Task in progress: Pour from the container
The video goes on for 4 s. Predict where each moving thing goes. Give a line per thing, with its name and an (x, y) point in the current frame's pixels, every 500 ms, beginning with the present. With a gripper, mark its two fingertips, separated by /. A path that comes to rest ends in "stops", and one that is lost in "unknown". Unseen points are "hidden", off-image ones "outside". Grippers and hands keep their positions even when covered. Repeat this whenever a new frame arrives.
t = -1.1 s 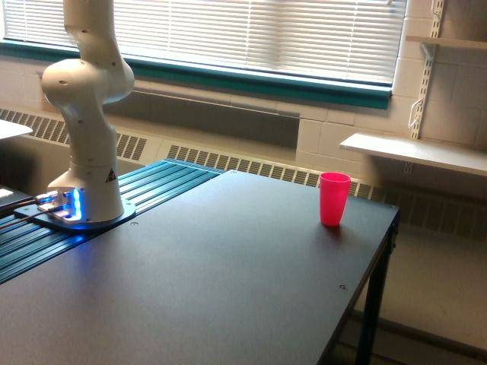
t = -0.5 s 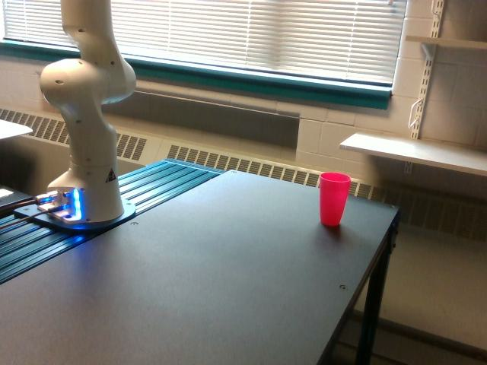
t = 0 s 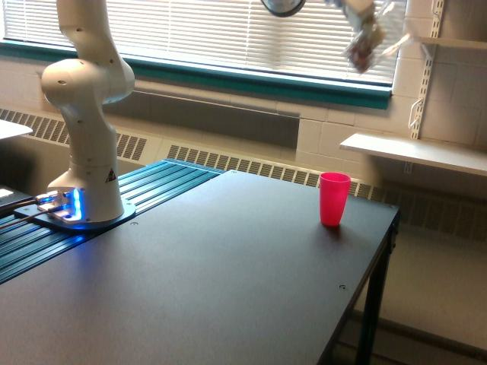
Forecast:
clear plastic cup: (377, 40) (336, 87) (314, 112) (309, 125) (309, 137) (312, 141) (313, 146) (310, 143) (309, 143)
small purple beads: (361, 58) (320, 98) (300, 118) (296, 129) (300, 142) (305, 147) (310, 154) (326, 188) hidden
gripper: (382, 35)/(382, 35) (337, 93)/(337, 93) (316, 109)/(316, 109) (311, 127)/(311, 127) (312, 135)/(313, 135) (312, 141)/(313, 141) (312, 147)/(313, 147) (311, 141)/(313, 141) (308, 141)/(309, 141)

